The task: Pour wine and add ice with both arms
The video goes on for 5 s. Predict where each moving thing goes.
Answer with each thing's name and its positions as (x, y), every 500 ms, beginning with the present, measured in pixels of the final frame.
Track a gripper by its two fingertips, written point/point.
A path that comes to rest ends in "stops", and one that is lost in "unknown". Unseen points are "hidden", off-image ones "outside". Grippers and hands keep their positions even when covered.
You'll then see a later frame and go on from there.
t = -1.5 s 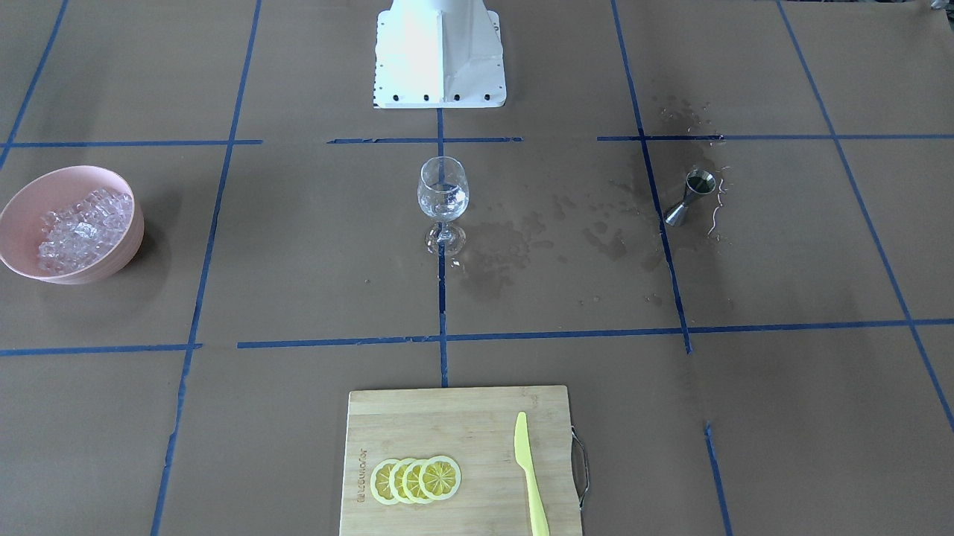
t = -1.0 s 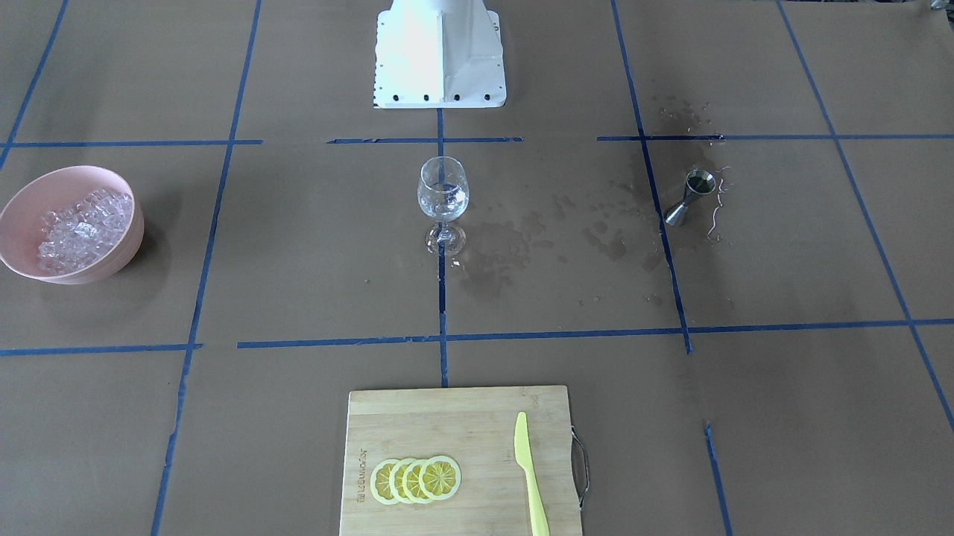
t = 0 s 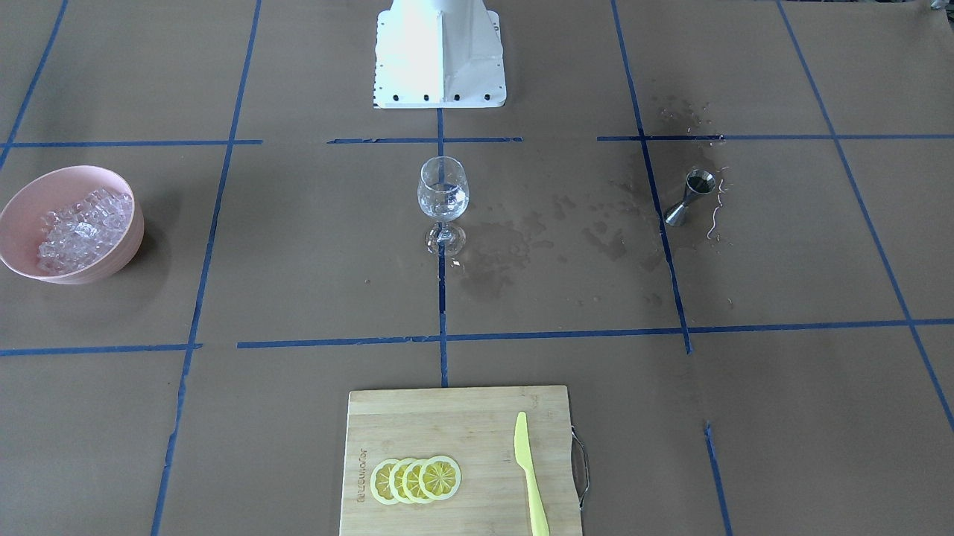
robot's left gripper: outside outside outside outside/(889, 188) (858, 217)/(796, 193) (781, 202)/(724, 186) (745, 188)/(691, 176) (729, 195)/(677, 185) (717, 205)/(667, 196) (709, 214)/(664, 206) (699, 216)/(671, 211)

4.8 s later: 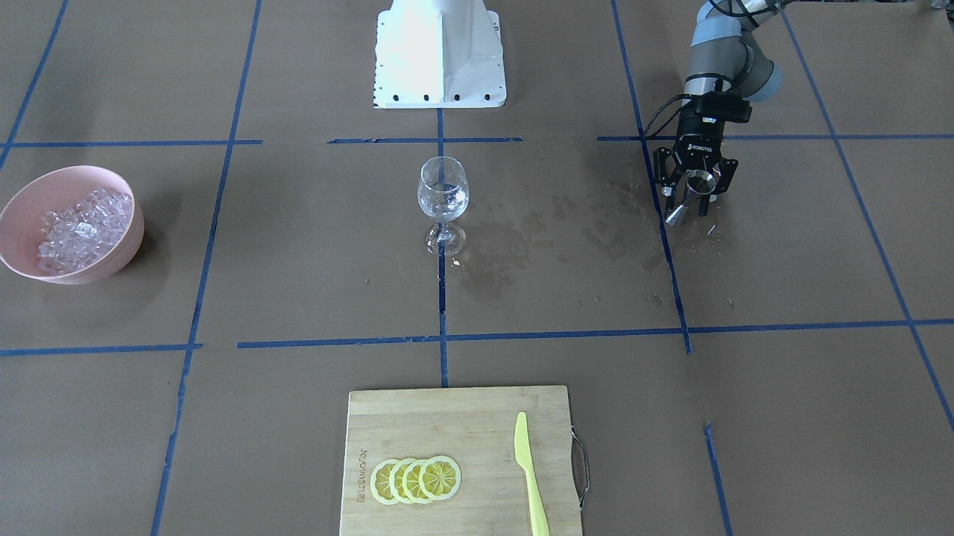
steel jigger: (690, 197) (690, 197) (690, 197) (690, 197) (692, 196) (698, 189) (693, 177) (655, 142) (601, 114) (562, 112) (533, 123)
robot's left gripper: (703, 215)/(668, 209) (693, 216)/(672, 212) (691, 214)/(671, 210) (693, 213)/(673, 210) (692, 213)/(677, 210) (692, 210)/(681, 208) (702, 199)/(690, 196) (662, 164)/(649, 160) (593, 131)/(583, 124) (558, 134)/(548, 126) (521, 146)/(512, 138)

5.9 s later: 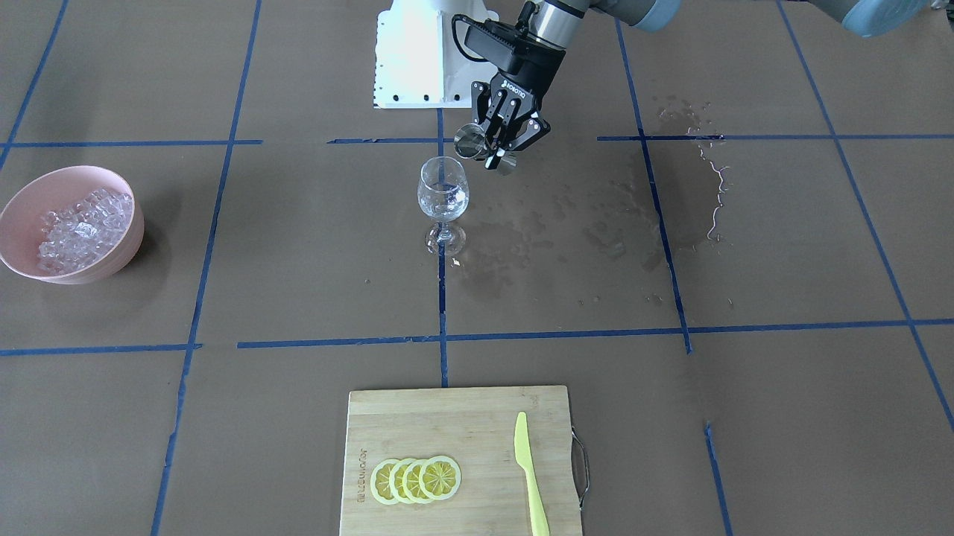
robot's left gripper: (489, 169)/(480, 162) (490, 168)/(481, 161) (491, 166)/(482, 160) (492, 161)/(482, 156) (495, 160)/(487, 155) (494, 155)/(486, 149) stops

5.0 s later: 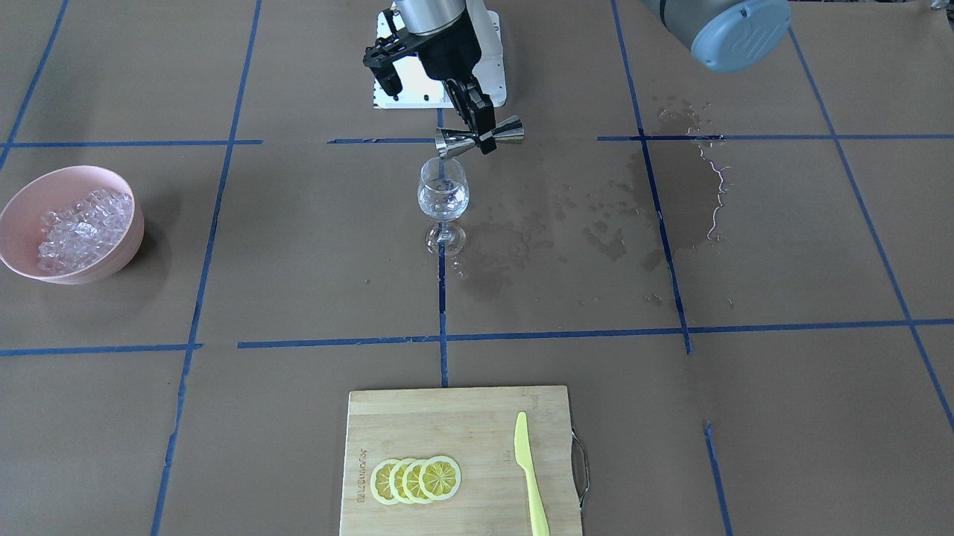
steel jigger: (479, 137) (493, 135) (511, 133) (573, 139) (636, 151) (698, 165) (701, 185) (704, 204) (703, 212) stops
robot's left gripper: (491, 152)/(486, 146) (497, 154)/(491, 149) (528, 150)/(518, 144) (592, 162)/(579, 156) (635, 163)/(619, 158) (698, 191)/(683, 188) (721, 229)/(706, 227) (700, 229)/(687, 228) (705, 234)/(693, 232) (700, 230)/(689, 229) (699, 228)/(687, 227)

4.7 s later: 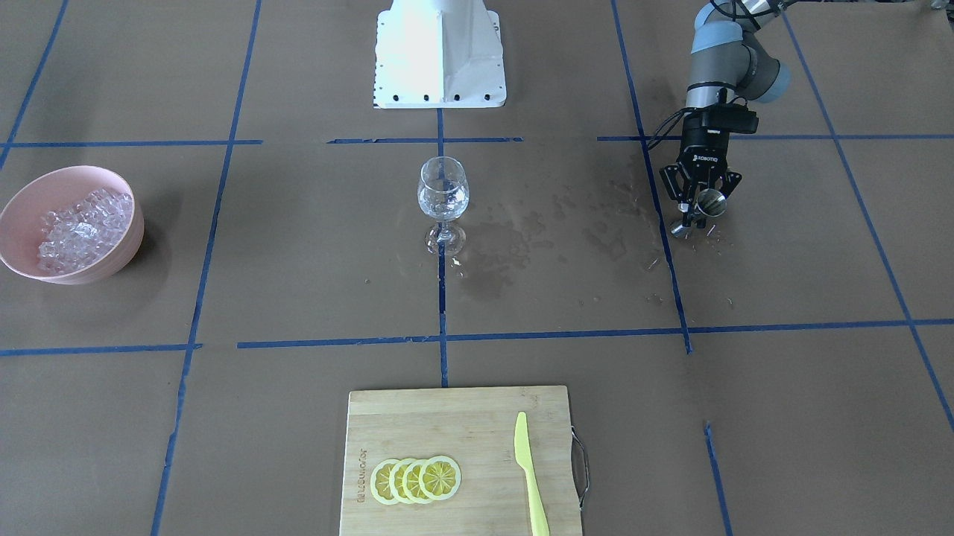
robot's left gripper: (699, 229)/(688, 227) (698, 228)/(687, 227) (696, 227)/(684, 226) (700, 228)/(681, 227) (708, 226)/(677, 223) (729, 217)/(680, 212) (740, 207)/(689, 200) (743, 187)/(688, 175) (755, 193)/(694, 178) (820, 246)/(749, 232) (920, 296)/(839, 281)

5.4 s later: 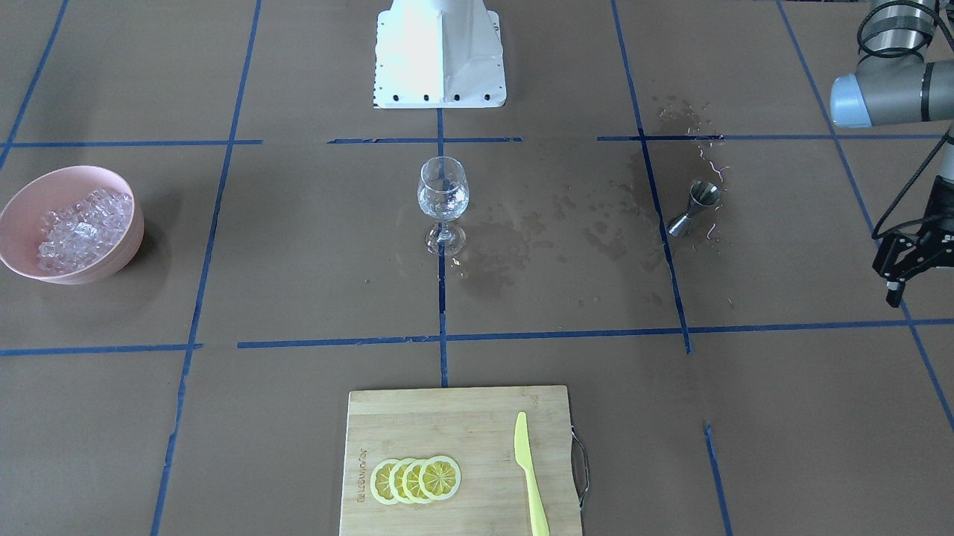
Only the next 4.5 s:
robot's left gripper: outside/(896, 303) outside outside outside stops
robot's right gripper: outside outside outside outside outside (28, 212)/outside (95, 225)/(43, 227) (100, 224)/(57, 225) (100, 225)/(66, 226) (102, 226)/(70, 227)

